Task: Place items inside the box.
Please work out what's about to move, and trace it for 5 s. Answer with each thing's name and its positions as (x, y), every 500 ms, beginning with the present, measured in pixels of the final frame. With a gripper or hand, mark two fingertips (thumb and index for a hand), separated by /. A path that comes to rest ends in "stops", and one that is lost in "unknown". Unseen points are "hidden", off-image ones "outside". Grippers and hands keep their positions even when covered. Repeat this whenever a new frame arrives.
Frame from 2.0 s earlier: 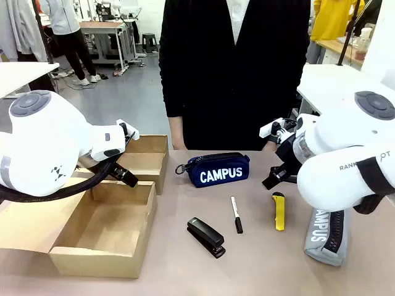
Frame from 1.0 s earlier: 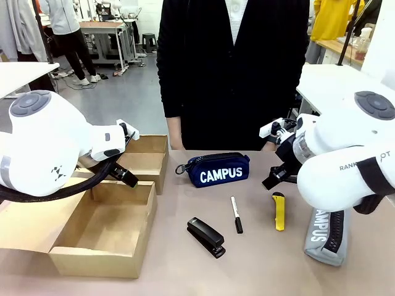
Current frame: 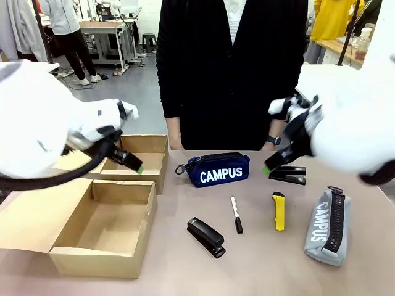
gray CAMPUS pencil case: (328, 227) (328, 227) (328, 227) (328, 227) (328, 227) (328, 227) (295, 198) (253, 161) (211, 125) (144, 131) (128, 153)
hand on the left: (186, 160)/(181, 169) (185, 160)/(180, 169) (185, 160)/(180, 169) (185, 160)/(180, 169) (183, 159)/(178, 168) (180, 156)/(175, 165) (184, 141)/(181, 153) (189, 124)/(189, 138) (195, 107)/(197, 123) (143, 112)/(129, 118) (131, 139)/(117, 143)
hand on the right: (258, 159)/(263, 168) (257, 159)/(262, 168) (256, 159)/(261, 168) (255, 158)/(260, 167) (277, 176)/(288, 186) (314, 207)/(334, 220) (287, 184)/(303, 195) (244, 146)/(253, 156) (201, 109)/(202, 117) (225, 126)/(229, 132) (253, 151)/(258, 159)
robot's left gripper: (139, 168)/(117, 158) (61, 131)/(52, 138) outside outside outside stops
robot's right gripper: (290, 158)/(267, 165) (374, 152)/(353, 138) outside outside outside outside outside outside (377, 185)/(372, 186) (356, 186)/(350, 189) (318, 158)/(316, 170)

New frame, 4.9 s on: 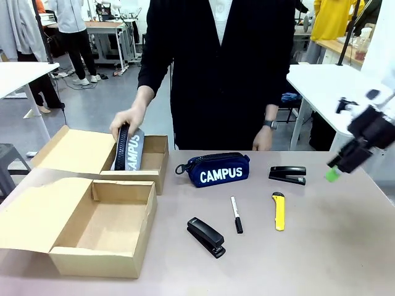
gray CAMPUS pencil case: (128, 151) (130, 161) stops
black stapler: (288, 175) (288, 175) (288, 175) (288, 175) (288, 175) (288, 175) (290, 174) (336, 158) (351, 179) (367, 199) (305, 209)
white pen with black cap: (236, 215) (236, 215) (236, 215) (236, 215) (236, 215) (236, 215) (236, 215) (236, 215) (233, 209) (230, 203) (204, 190)
hand on the left: (130, 135)/(116, 139) (136, 154)/(122, 158) (142, 153)/(132, 160) (149, 153)/(141, 161) (156, 152)/(151, 162) (156, 151)/(151, 160) (173, 148)/(167, 158) (216, 131)/(214, 152) (229, 169)/(226, 184) (243, 208)/(238, 216) (215, 196)/(213, 205)
hand on the right: (254, 150)/(258, 157) (252, 155)/(257, 164) (251, 155)/(255, 164) (249, 155)/(253, 163) (247, 154)/(251, 163) (248, 156)/(252, 165) (248, 157)/(252, 165) (258, 155)/(262, 163) (260, 153)/(265, 162) (262, 152)/(267, 161) outside
robot's right gripper: (327, 165)/(324, 176) (297, 149)/(298, 162) (285, 158)/(286, 171) (280, 168)/(283, 181) (280, 172)/(281, 182) (280, 177)/(280, 180) (283, 175)/(283, 180) (325, 161)/(322, 162) (369, 196)/(362, 194) (367, 203)/(358, 200) (330, 184)/(319, 178)

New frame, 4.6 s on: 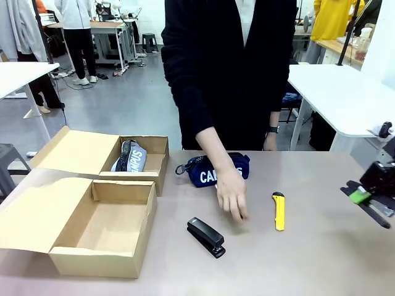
black stapler: (370, 203) (289, 211) (207, 219) (151, 221) (132, 214) (107, 212) (91, 222) (89, 230) stops
white pen with black cap: (229, 202) (198, 187) (167, 173) (149, 165) hidden hidden hidden hidden hidden hidden hidden
yellow utility knife: (279, 211) hidden hidden hidden (279, 211) (279, 211) (279, 211) (279, 211) (279, 211) (279, 211) (277, 194)
hand on the left: (246, 215)/(241, 223) (208, 191)/(206, 201) (170, 167)/(171, 179) (152, 147)/(153, 160) (164, 134)/(159, 144) outside (160, 150)/(156, 160) (163, 150)/(158, 159) (173, 144)/(167, 155) outside outside
hand on the right: (263, 152)/(267, 160) outside outside outside outside outside outside outside (267, 172)/(275, 187) (270, 203)/(283, 217) (273, 202)/(281, 216)
robot's right gripper: (362, 203)/(353, 200) (322, 181)/(310, 174) (218, 207)/(205, 199) (171, 220)/(157, 213) (144, 213)/(129, 208) (114, 203)/(100, 198) (100, 216)/(76, 209) (101, 212)/(71, 202) (107, 207)/(72, 195) (117, 217)/(76, 209) (124, 213)/(84, 206)

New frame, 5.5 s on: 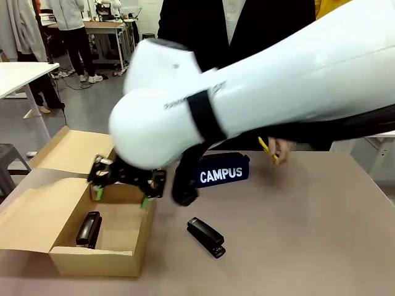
yellow utility knife: (267, 149) (221, 135) (172, 147) (148, 162) (149, 165) stops
hand on the left: outside (200, 125)/(196, 135) (169, 141)/(163, 146) (158, 148)/(150, 155) (170, 142)/(159, 146) (174, 149)/(167, 153) (161, 152)/(155, 161) (164, 151)/(159, 161) (191, 140)/(187, 149) (213, 165)/(210, 176) (229, 200)/(227, 215)
hand on the right: (272, 153)/(278, 163) (240, 131)/(244, 140) (238, 135)/(241, 143) (249, 150)/(254, 156) (253, 154)/(258, 163) (247, 154)/(251, 163) (248, 155)/(252, 164) (248, 155)/(252, 164) (251, 155)/(255, 164) (256, 154)/(260, 163) (260, 153)/(265, 161)
robot's right gripper: (143, 205)/(104, 195) (237, 186)/(208, 156) (349, 141)/(343, 96) outside outside outside outside (359, 193)/(354, 167) (317, 184)/(302, 170) (281, 179)/(276, 184) (351, 182)/(360, 195)

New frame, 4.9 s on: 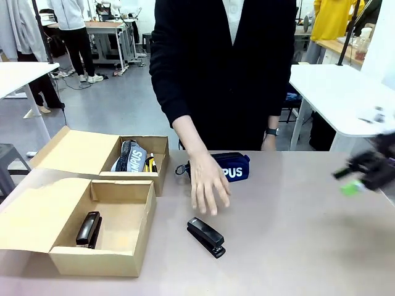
navy CAMPUS pencil case: (217, 170) (217, 170) (217, 170) (217, 170) (217, 170) (217, 170) (217, 170) (217, 170) (218, 170) (219, 170) (227, 169)
black stapler: (206, 237) (207, 228) (200, 180) (163, 129) (153, 147) (144, 162) stops
hand on the left: (230, 194)/(227, 206) (226, 214)/(225, 235) (210, 174)/(210, 188) (174, 123)/(166, 126) (160, 142)/(153, 148) (150, 157)/(143, 164) (154, 155)/(147, 163) (157, 153)/(151, 161) (159, 152)/(154, 161) stops
hand on the right: (260, 154)/(265, 162) (260, 150)/(264, 159) (258, 152)/(262, 161) (256, 157)/(260, 165) (254, 157)/(258, 165) (251, 157)/(256, 165) (248, 156)/(252, 164) (245, 155)/(249, 164) (243, 155)/(248, 164) (245, 157)/(250, 165) (246, 157)/(251, 166)
robot's right gripper: (327, 176)/(333, 187) outside (386, 186)/outside (326, 155)/(334, 179) (277, 143)/(282, 167) (256, 138)/(264, 161) (214, 138)/(223, 156) (208, 154)/(219, 169) (213, 163)/(218, 171) (217, 167)/(221, 173) (223, 170)/(223, 171)

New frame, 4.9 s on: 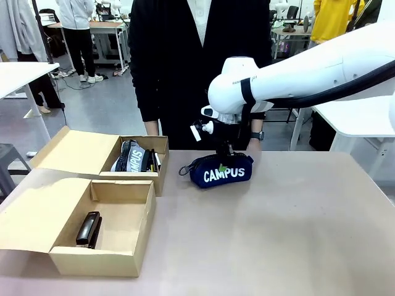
navy CAMPUS pencil case: (220, 170) (252, 166) (287, 197) (307, 220) (298, 224) (279, 218) (259, 212) (240, 205) (273, 204) (304, 204) (233, 181)
cardboard box with hinged lid: (111, 162) (111, 162) (111, 162) (111, 162) (114, 162) (120, 162) (127, 163) (133, 163) stops
hand on the left: (161, 154)/(156, 163) (163, 149)/(157, 158) (156, 142)/(150, 149) (141, 131)/(131, 137) (129, 123)/(117, 127) (140, 126)/(130, 131) (152, 129)/(144, 136) (164, 131)/(158, 140) (176, 141)/(170, 146) (172, 148)/(166, 154) (166, 150)/(161, 159)
hand on the right: (246, 157)/(251, 166) outside outside (133, 128)/(131, 145) (79, 136)/(68, 155) (101, 145)/(96, 159) (124, 153)/(124, 163) (146, 162)/(153, 167) (187, 149)/(195, 154) (234, 147)/(239, 155) outside
robot's right gripper: (220, 170)/(221, 171) (250, 168)/(250, 169) (312, 229)/(313, 230) (302, 216)/(303, 217) (300, 225)/(300, 226) (300, 225)/(300, 226) (298, 228)/(298, 229) (242, 201)/(240, 202) (258, 196)/(256, 196) (309, 201)/(306, 200) (231, 178)/(229, 177)

